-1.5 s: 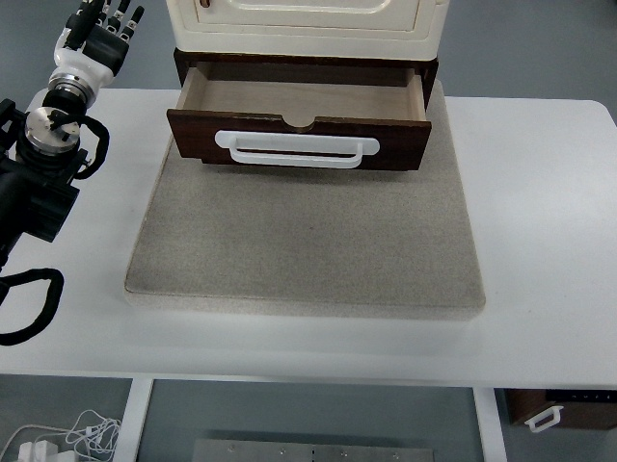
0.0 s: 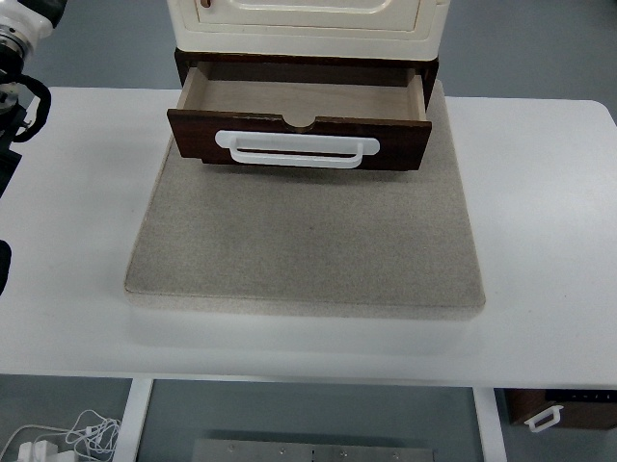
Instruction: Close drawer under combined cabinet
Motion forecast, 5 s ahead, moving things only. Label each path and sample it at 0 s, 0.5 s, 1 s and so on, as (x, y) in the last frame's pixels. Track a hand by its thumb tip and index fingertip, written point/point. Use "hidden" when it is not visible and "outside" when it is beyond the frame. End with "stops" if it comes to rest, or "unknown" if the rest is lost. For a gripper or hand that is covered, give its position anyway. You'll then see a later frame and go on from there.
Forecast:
black and white five-fingered robot hand: outside outside outside outside outside (360, 214)/(455, 124) (332, 259)/(417, 189) (290, 274)/(359, 224) (276, 262)/(335, 216) (284, 245)/(337, 199) (292, 225)/(338, 178)

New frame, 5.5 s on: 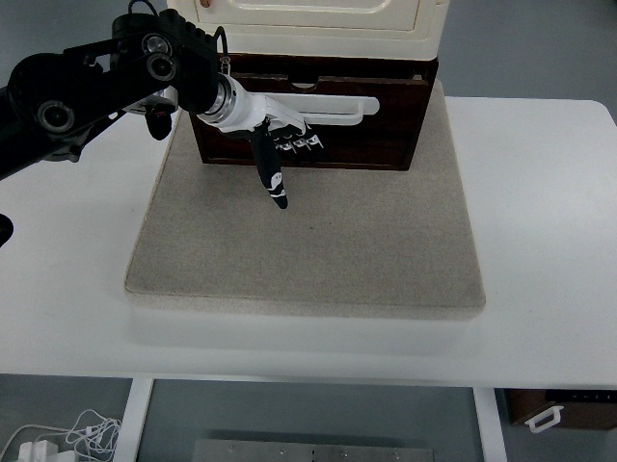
black and white five-fingered robot hand: (284, 207)/(322, 158) (279, 190)/(315, 138) (280, 179)/(316, 128) (318, 172)/(360, 112) (383, 133)/(435, 58) outside outside outside outside outside outside

